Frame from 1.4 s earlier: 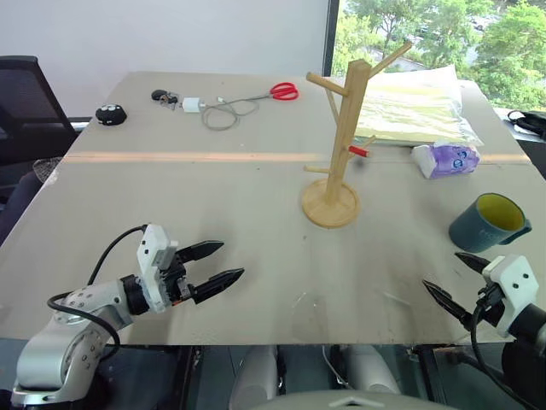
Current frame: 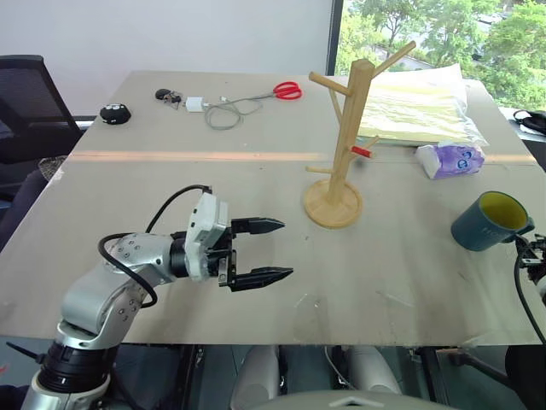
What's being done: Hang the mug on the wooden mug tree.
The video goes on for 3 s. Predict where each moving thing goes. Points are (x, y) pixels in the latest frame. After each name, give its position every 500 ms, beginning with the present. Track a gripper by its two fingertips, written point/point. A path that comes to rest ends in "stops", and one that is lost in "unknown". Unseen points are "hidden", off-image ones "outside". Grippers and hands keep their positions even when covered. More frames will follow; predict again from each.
teal mug with yellow interior: (490, 221) (485, 218) (473, 214) (396, 189) (359, 174) (339, 182) (362, 185)
left gripper: (285, 225)/(293, 270) (280, 222)/(289, 267) (269, 208)/(283, 251) (231, 200)/(245, 237) stops
right gripper: (517, 225)/(499, 238) (505, 224)/(499, 230) (497, 215)/(491, 221) (423, 177)/(419, 184) (380, 158)/(377, 165) (364, 158)/(351, 179) (406, 177)/(386, 203)

